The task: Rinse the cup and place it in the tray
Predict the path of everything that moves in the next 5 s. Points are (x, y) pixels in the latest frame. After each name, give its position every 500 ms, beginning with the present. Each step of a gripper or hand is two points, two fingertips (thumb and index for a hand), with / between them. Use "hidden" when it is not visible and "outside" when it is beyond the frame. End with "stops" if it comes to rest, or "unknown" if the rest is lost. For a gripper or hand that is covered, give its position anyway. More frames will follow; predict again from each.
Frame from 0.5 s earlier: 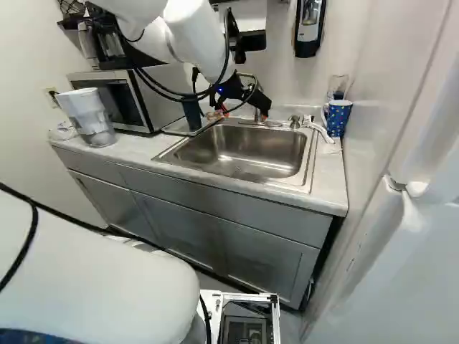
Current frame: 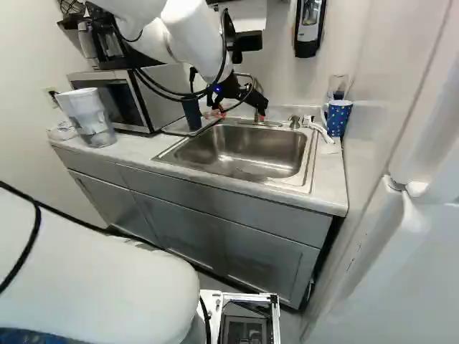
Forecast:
black two-finger gripper: (223, 115)/(262, 118) (219, 114)/(257, 117) (215, 113)/(253, 116) stops
human hand on the left: outside outside outside outside outside outside (10, 143)/(32, 150) (28, 130)/(47, 145) (49, 126)/(65, 138) (59, 130)/(71, 140) (62, 132)/(71, 144)
human hand on the right: outside outside outside outside outside outside (19, 136)/(34, 143) (33, 132)/(49, 139) (52, 127)/(67, 133) (60, 128)/(74, 134) (61, 129)/(74, 137)

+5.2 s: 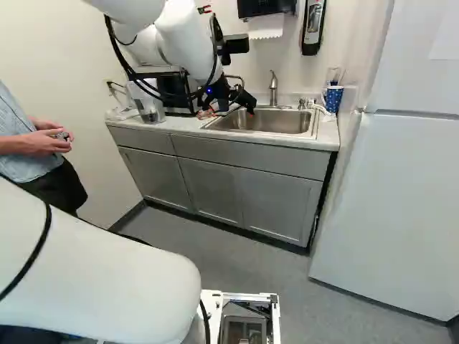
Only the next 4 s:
black two-finger gripper: (213, 114)/(250, 117) (212, 119)/(248, 121) (209, 125)/(245, 128) (205, 135)/(241, 138) (202, 144)/(237, 147) (199, 153)/(233, 155) (196, 161)/(229, 164) (194, 165)/(228, 168) (194, 166)/(227, 168)

